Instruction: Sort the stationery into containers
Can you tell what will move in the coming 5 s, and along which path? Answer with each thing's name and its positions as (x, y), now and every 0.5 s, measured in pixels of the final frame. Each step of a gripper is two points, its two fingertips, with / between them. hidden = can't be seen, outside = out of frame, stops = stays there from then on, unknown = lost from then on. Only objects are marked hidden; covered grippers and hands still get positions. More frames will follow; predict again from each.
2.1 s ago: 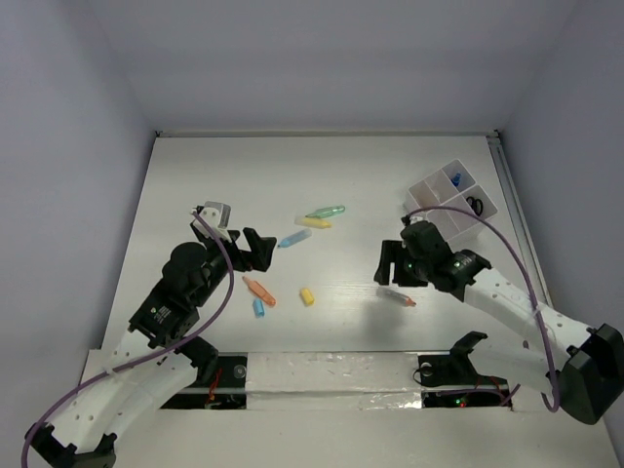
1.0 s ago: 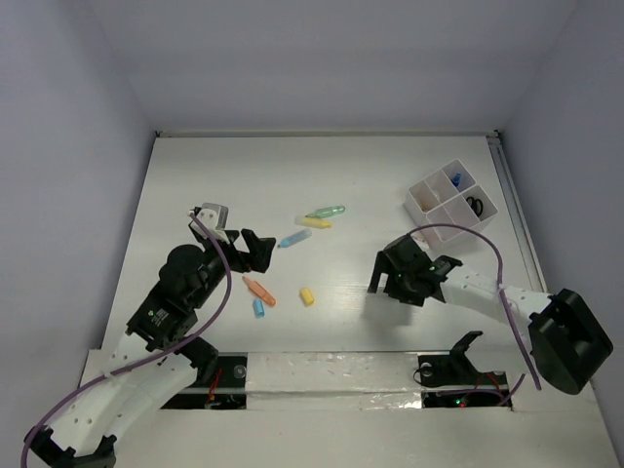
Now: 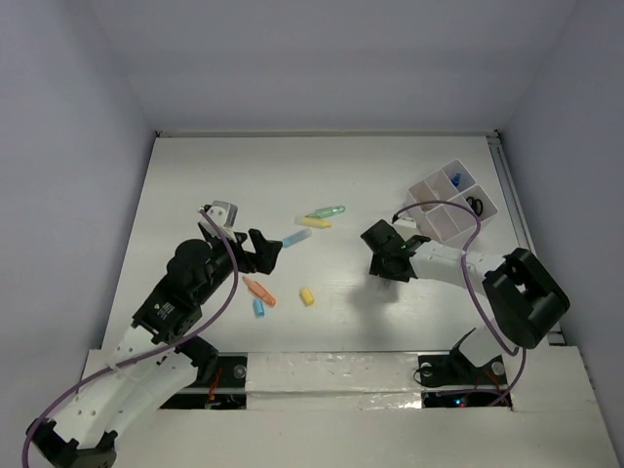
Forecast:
orange-tipped grey highlighter: (386, 276) (382, 262) (373, 254) (368, 251) (366, 251) (355, 249) (339, 253) (336, 263) (342, 277) stops
robot's left gripper: (248, 235)/(282, 243) (290, 260)/(308, 265) (332, 269)/(347, 273) (359, 257)/(372, 261) (368, 260)/(370, 261) (359, 257)/(362, 257) (338, 256)/(341, 257) (335, 270)/(338, 272) (346, 289)/(348, 292) stops
robot's right gripper: (380, 269)/(396, 273) (384, 264)/(391, 265) (367, 246)/(374, 246) (362, 243)/(369, 243) (360, 245)/(366, 245) (359, 245)/(376, 246) (394, 236)/(416, 244) (398, 239)/(420, 251) (405, 236)/(421, 247) (409, 238)/(418, 245) (383, 248)/(391, 251)

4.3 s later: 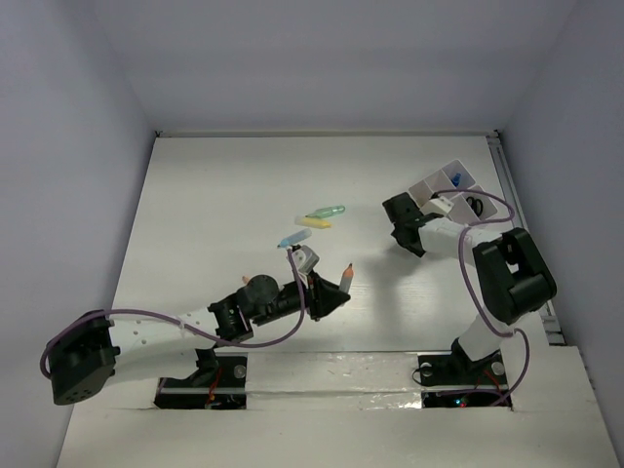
orange-tipped grey highlighter: (345, 283) (341, 281) (336, 279) (331, 277) (336, 281) (354, 282) (372, 263) (376, 257) (374, 255) (374, 249) (373, 246)
robot's left gripper: (347, 291)/(349, 294) (345, 289)/(347, 292) (338, 286)/(340, 288) (333, 286)/(336, 288) (337, 290)/(340, 292) (355, 294)/(357, 296) (378, 266)/(381, 267) (377, 265)/(380, 266) (376, 262)/(379, 264) (376, 256)/(379, 257) (376, 253)/(379, 254)
robot's right gripper: (407, 235)/(420, 245) (406, 241)/(413, 245) (371, 253)/(390, 260) (373, 248)/(390, 252) (378, 244)/(383, 245) (377, 221)/(383, 223) (374, 217)/(379, 218) (375, 215)/(381, 216) (375, 220)/(380, 221) stops

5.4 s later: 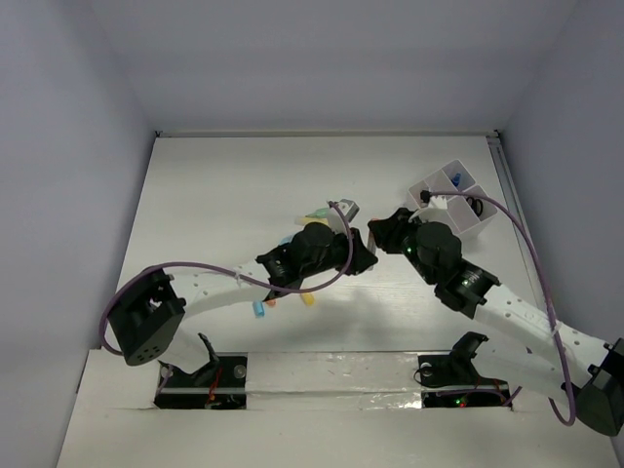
orange-tipped grey highlighter: (371, 248) (368, 249) (357, 254) (393, 229) hidden hidden hidden hidden (442, 226) stops
orange highlighter cap: (373, 226) (370, 228) (362, 234) hidden hidden hidden hidden hidden (441, 215) stops
robot's left gripper: (373, 255)/(376, 256) (369, 255)/(372, 256) (359, 259)/(362, 261) (340, 239)/(362, 248) (293, 228)/(323, 245) (259, 226)/(295, 240) (255, 226)/(291, 240) (252, 225)/(289, 238) (233, 217)/(272, 221) (210, 212)/(248, 207) (207, 211)/(244, 206)
robot's right gripper: (367, 225)/(373, 226) (363, 228)/(369, 228) (356, 234)/(361, 234) (382, 211)/(388, 213) (455, 184)/(462, 187) (455, 183)/(462, 184) (446, 192)/(456, 194) (433, 179)/(455, 182) (331, 249)/(338, 246) (255, 277)/(268, 266) (256, 274)/(271, 262)

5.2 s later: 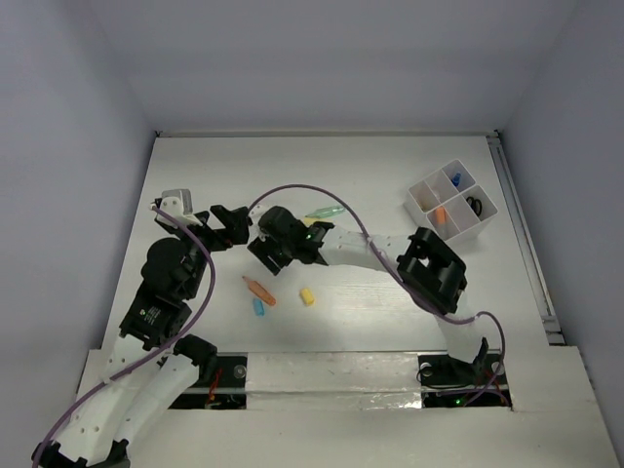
blue highlighter: hidden (294, 238) (294, 238) (292, 241) (286, 242) (288, 207) (285, 209) (277, 209) (277, 212) (264, 206) (244, 200)
robot's left gripper: (209, 211)/(246, 207) (210, 210)/(247, 207) (211, 209)/(248, 206) (212, 210)/(249, 207) (223, 210)/(258, 210) (248, 214)/(276, 217) (268, 219)/(288, 223) (273, 221)/(285, 223) (278, 223)/(281, 223) (271, 218)/(274, 219) (240, 208)/(243, 208)
robot's right gripper: (268, 262)/(282, 247) (289, 232)/(298, 211) (291, 250)/(297, 230) (287, 246)/(290, 239) (279, 244)/(283, 239) (283, 201)/(290, 198) (279, 204)/(286, 203) (270, 205)/(276, 204) (271, 210)/(277, 209) (287, 218)/(299, 212) (270, 310)/(279, 302)

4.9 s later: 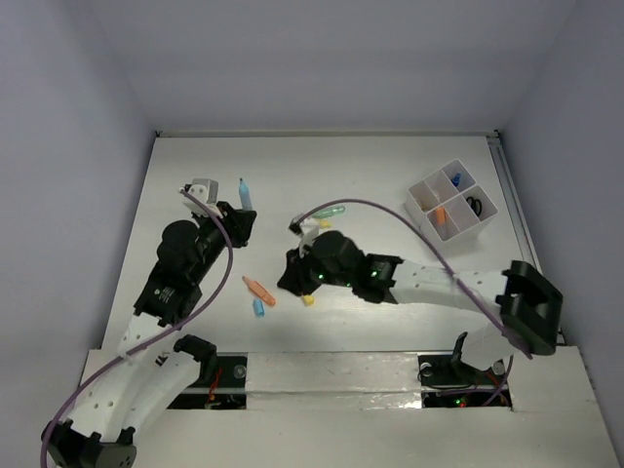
blue highlighter: (246, 200) (240, 199) (234, 198) (241, 201) (267, 208) (293, 216) (298, 223) stops
blue highlighter cap: (258, 308) hidden hidden hidden hidden (321, 202) (304, 179) (295, 178) (295, 185) (297, 191) (298, 195)
robot's left gripper: (250, 211)/(253, 211) (233, 207)/(237, 207) (235, 207)/(239, 207) (237, 208)/(241, 208) (255, 210)/(258, 211) (296, 226)/(298, 227) (302, 235)/(303, 237) stops
robot's right gripper: (276, 285)/(280, 281) (257, 321)/(272, 310) (249, 316)/(265, 308) (255, 306)/(258, 304) (267, 277)/(271, 275) (318, 202)/(322, 201) (303, 172)/(305, 170) (293, 173)/(295, 171) (293, 183)/(294, 180) (294, 192)/(295, 190) (295, 197)/(296, 194)

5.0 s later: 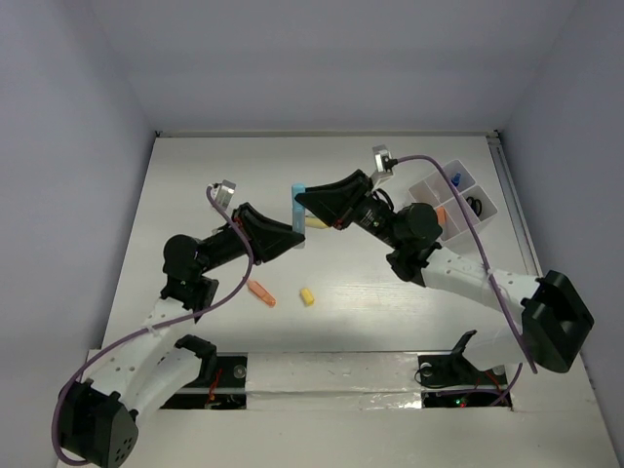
blue highlighter: (298, 222) (306, 223) (313, 229) (325, 223) (365, 209) (436, 191) hidden hidden hidden hidden hidden
blue highlighter cap: (298, 195) (307, 197) (315, 204) (328, 198) (372, 187) (447, 173) hidden (434, 219) (434, 219) hidden hidden
robot's left gripper: (303, 231)/(303, 233) (310, 228)/(311, 230) (317, 237)/(317, 239) (318, 239)/(318, 240) (286, 229)/(302, 244) (267, 236)/(292, 256) (260, 240)/(288, 260) (258, 240)/(287, 260) (257, 239)/(286, 259) (252, 236)/(283, 253) (250, 234)/(282, 248)
robot's right gripper: (295, 197)/(296, 194) (302, 198)/(302, 195) (309, 210)/(309, 208) (316, 209)/(317, 207) (365, 178)/(369, 178) (447, 172)/(452, 174) (445, 181)/(451, 182) (445, 193)/(451, 194) (438, 192)/(454, 193) (336, 208)/(353, 201) (295, 219)/(312, 210)

